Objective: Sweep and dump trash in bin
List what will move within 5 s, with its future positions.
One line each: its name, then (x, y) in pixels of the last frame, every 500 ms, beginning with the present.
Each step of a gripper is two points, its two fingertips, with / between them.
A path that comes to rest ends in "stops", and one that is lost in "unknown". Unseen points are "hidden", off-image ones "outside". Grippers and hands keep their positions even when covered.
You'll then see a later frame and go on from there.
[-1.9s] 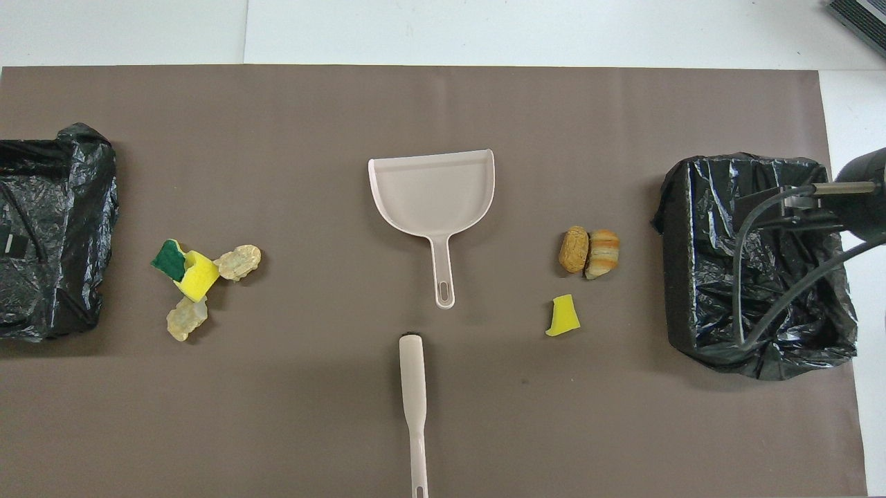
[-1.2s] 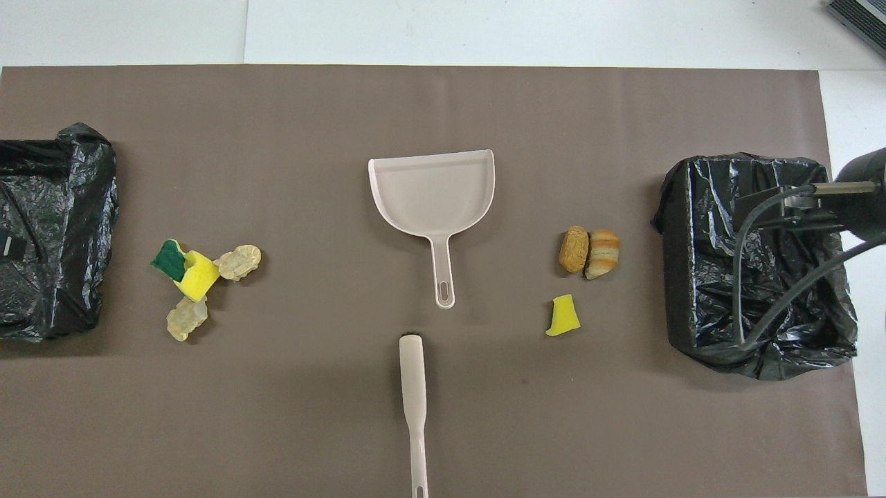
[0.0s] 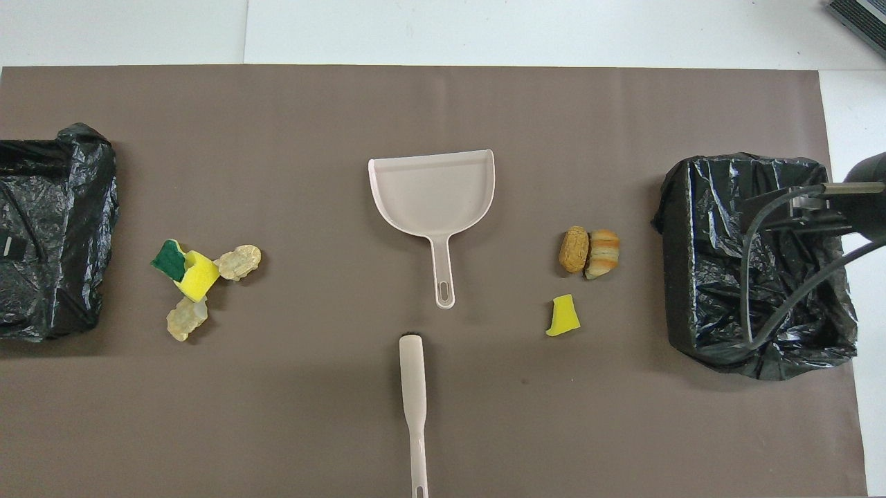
beige dustpan: (433, 205) (433, 205) (433, 205) (433, 205) (433, 205) (433, 205) (433, 205) (433, 205) (448, 190) (477, 179) (479, 193)
beige hand brush: (414, 412) (414, 412) (414, 412) (414, 412) (414, 412) (414, 412) (414, 412) (414, 412) (399, 417) (296, 351) (168, 291)
robot's left gripper: (14, 249)/outside (14, 249)/outside (19, 252)/outside (129, 298)/(44, 282) (309, 394)/(243, 381) (388, 427)/(330, 416) (441, 455)/(387, 449) (434, 462)/(396, 461) (412, 475)/(397, 475) (330, 403)/(314, 407) (175, 339)/(157, 342)
robot's right gripper: (823, 230)/(743, 227) (838, 241)/(759, 236) (762, 223)/(690, 224) (587, 204)/(524, 202) (504, 205)/(449, 200) (470, 233)/(418, 232) (468, 255)/(418, 257) (450, 267)/(431, 268) (463, 255)/(445, 256) (526, 234)/(510, 241) (543, 233)/(532, 247)

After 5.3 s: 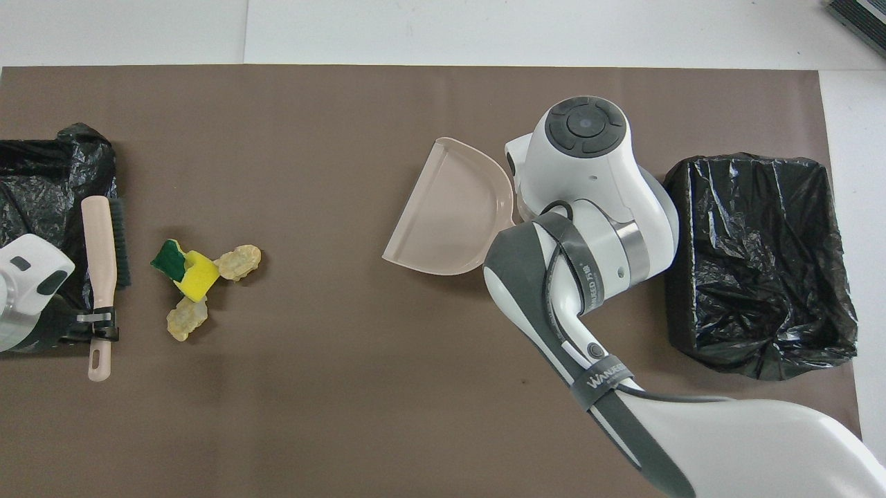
beige dustpan: (462, 213) (427, 258) (412, 278) (413, 279) (414, 279) (414, 278) (450, 246) (499, 202) (664, 185) (799, 208) (834, 231)
beige hand brush: (101, 279) (125, 310) (197, 322) (286, 330) (349, 336) (341, 313) (335, 342) (336, 394) (375, 428) (385, 436) (385, 435)
green and yellow sponge piece: (170, 259) (171, 259) (229, 258) (323, 268) (389, 270) (405, 261) (443, 226) (494, 181) (667, 164) (808, 182) (836, 199)
notched yellow and green sponge piece: (197, 275) (197, 275) (246, 278) (343, 299) (406, 310) (431, 298) (468, 267) (512, 230) (674, 216) (811, 233) (846, 246)
pale croissant piece: (238, 261) (238, 261) (287, 264) (348, 259) (380, 250) (385, 245) (423, 208) (477, 158) (643, 142) (778, 171) (796, 202)
pale croissant piece: (187, 318) (187, 318) (235, 319) (317, 326) (374, 324) (394, 320) (425, 288) (464, 245) (623, 229) (762, 253) (799, 277)
robot's left gripper: (111, 334)/(94, 337) (134, 364)/(118, 367) (204, 365)/(188, 367) (293, 380)/(278, 379) (354, 388)/(339, 387) (353, 355)/(337, 356) (311, 395)/(294, 398) (342, 446)/(325, 448) (387, 492)/(371, 493) outside (395, 494)/(378, 496)
robot's right gripper: (536, 238)/(529, 254) (496, 264)/(495, 281) (486, 273)/(485, 290) (487, 275)/(485, 292) (488, 275)/(486, 292) (488, 275)/(486, 292) (491, 267)/(488, 284) (574, 227)/(568, 245) (751, 214)/(745, 232) outside outside

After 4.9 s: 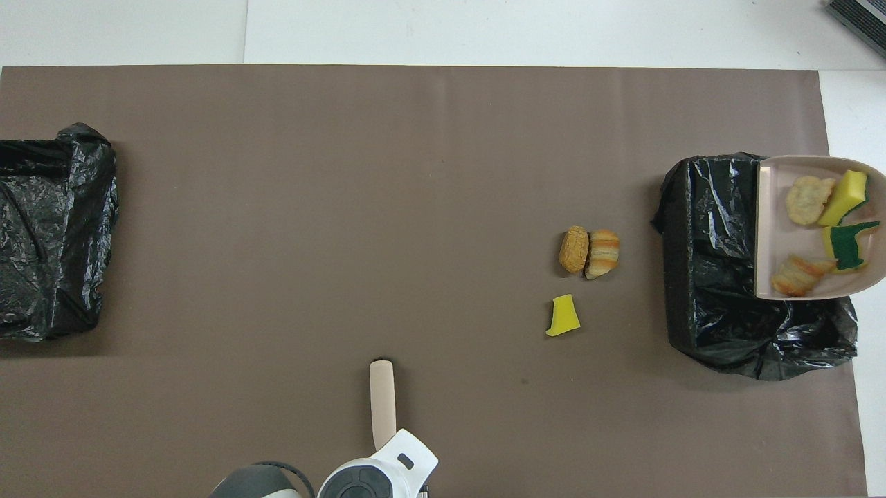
beige dustpan: (832, 228) (840, 240) (847, 241) (844, 225) (840, 221) (806, 214) (703, 186) (554, 174) (459, 169) (385, 191) (381, 197)
green and yellow sponge piece: (844, 196) (804, 208) (809, 215) (750, 208) (746, 210) (746, 219) (754, 219) stops
notched yellow and green sponge piece: (849, 245) (837, 249) (844, 249) (757, 252) (727, 278) (727, 278) (727, 278) hidden (727, 278) stops
pale croissant piece: (808, 199) (747, 214) (723, 219) (723, 219) (723, 219) (723, 219) (723, 219) hidden (723, 219) stops
pale croissant piece: (800, 274) (796, 288) (807, 290) (726, 285) (709, 290) (709, 290) (709, 290) hidden (709, 290) stops
robot's left gripper: (396, 497)/outside (393, 449)/(350, 453) (300, 322)/(236, 322) (205, 259)/(127, 253) (111, 238)/(20, 230) (97, 230)/(3, 224) (98, 232)/(4, 225) (54, 239)/outside (41, 239)/outside stops
robot's right gripper: outside outside outside outside outside outside (826, 214)/(816, 236) (609, 244)/(590, 256) (470, 247)/(451, 249) (388, 260)/(370, 260) (392, 259)/(367, 260)

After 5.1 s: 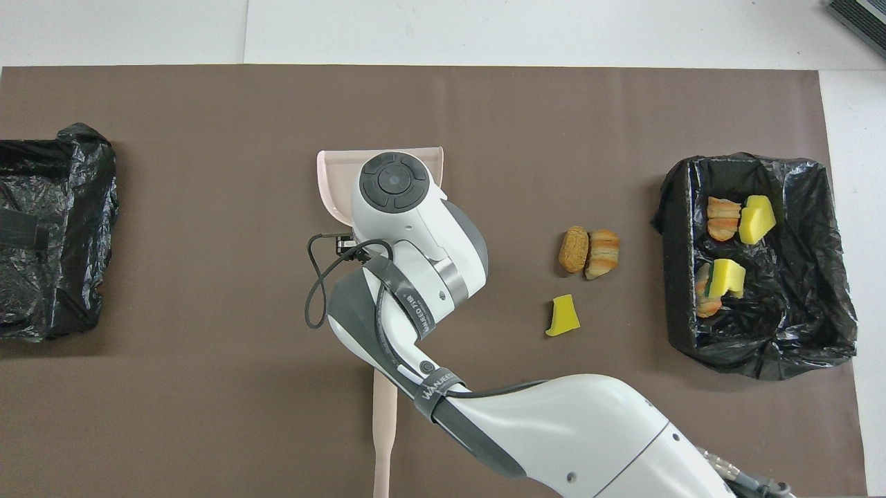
beige dustpan: (381, 198) (381, 198) (381, 198) (381, 198) (381, 198) (370, 192) (323, 194) (283, 209) (326, 252) (381, 297) (393, 318)
beige hand brush: (385, 430) (385, 430) (385, 430) (385, 430) (385, 430) (385, 430) (409, 416) (475, 379) (601, 310) (625, 275) (556, 299)
brown oval bread roll: (573, 249) (573, 249) (573, 249) (573, 249) (573, 249) (573, 249) (573, 249) (573, 249) (573, 249) (561, 253) (511, 269)
striped croissant piece: (602, 255) (602, 255) (602, 255) (602, 255) (602, 255) (602, 255) (602, 255) (602, 255) (602, 255) (589, 260) (533, 283)
robot's left gripper: (36, 239)/outside (64, 227)/outside (266, 215)/(200, 208) (401, 237)/(349, 235) (402, 244)/(363, 241) (368, 234)/(351, 232) (288, 249)/(271, 239) (221, 245)/(209, 228) (274, 284)/(268, 265) (328, 316)/(325, 298) (334, 335)/(332, 316)
robot's right gripper: (394, 258)/(365, 259) (430, 283)/(370, 288) (411, 419)/(349, 424) (414, 487)/(359, 488) (407, 486)/(354, 485) (390, 483)/(373, 483) (391, 475)/(376, 475) (484, 427)/(467, 426) (637, 336)/(621, 339) (650, 299)/(636, 303) (569, 332)/(556, 335)

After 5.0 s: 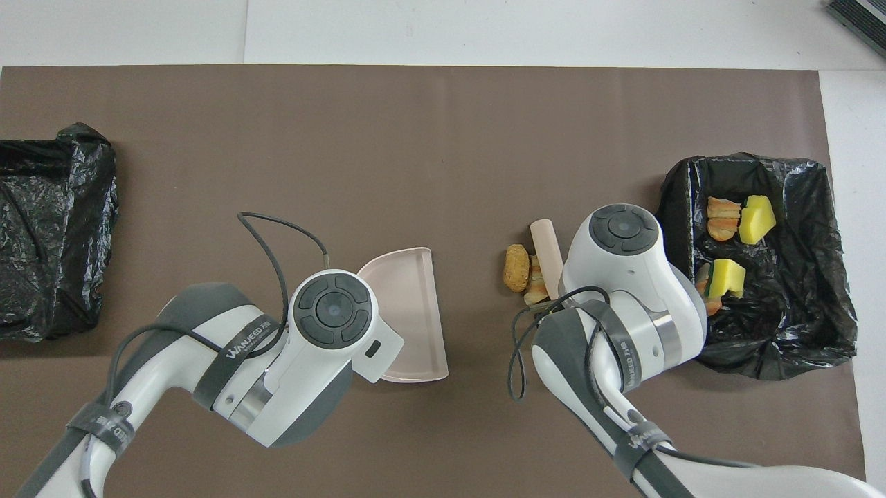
beige dustpan: (393, 318) (386, 321) (381, 320) (381, 320) (380, 320) (378, 320) (376, 319) (370, 311) (304, 285) (169, 259) (75, 250)
beige hand brush: (561, 297) (476, 329) (481, 329) (568, 328) (573, 351) (486, 372) (442, 376) (467, 371) (473, 393) (455, 409) (456, 412)
brown oval bread roll: (516, 267) (427, 290) (395, 289) (395, 288) (394, 287) (394, 287) (392, 285) (384, 276) (320, 249) (190, 221) (100, 212)
striped croissant piece: (539, 281) (444, 317) (408, 331) (410, 331) (409, 330) (408, 330) (402, 326) (388, 316) (323, 292) (193, 269) (102, 261)
yellow sponge wedge: hidden hidden hidden hidden (551, 331) hidden hidden (401, 350) (340, 321) (208, 302) (118, 296)
robot's left gripper: (335, 334)/(333, 315) (328, 340)/(326, 322) (322, 338)/(320, 320) (322, 340)/(319, 322) (322, 341)/(319, 323) (321, 342)/(318, 324) (320, 341)/(317, 323) (315, 336)/(311, 319) (257, 304)/(254, 285) (78, 281)/(75, 260) outside
robot's right gripper: (574, 330)/(561, 332) (483, 373)/(470, 377) (472, 368)/(459, 370) (597, 366)/(583, 369) (593, 386)/(579, 388) (482, 414)/(469, 416) (419, 418)/(404, 417) (478, 418)/(462, 418) (491, 430)/(476, 430) (461, 464)/(446, 463) (460, 459)/(445, 458)

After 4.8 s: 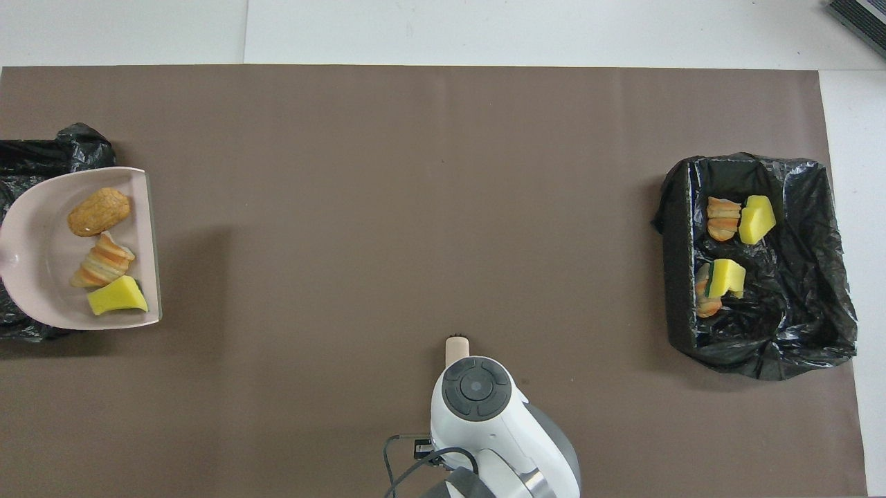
beige dustpan: (75, 250) hidden hidden hidden hidden (5, 202) (120, 192) (271, 192) (365, 167) (414, 156) (444, 161)
brown oval bread roll: (100, 212) hidden hidden (1, 214) (50, 205) (50, 205) hidden hidden (50, 205) stops
striped croissant piece: (102, 261) hidden hidden (1, 255) (25, 264) (25, 264) (25, 264) hidden (25, 264) stops
yellow sponge wedge: (118, 296) hidden hidden hidden (1, 288) stops
robot's left gripper: outside outside outside outside outside outside (40, 229)/(29, 209) (242, 253)/(224, 243) (358, 233)/(339, 229) (411, 209)/(393, 207) (444, 223)/(427, 221)
robot's right gripper: (463, 464)/(449, 463) (457, 454)/(443, 454) (465, 452)/(446, 452) (475, 425)/(422, 425) (538, 317)/(483, 316) (639, 256)/(581, 252) (793, 269)/(721, 260) outside/(811, 266) stops

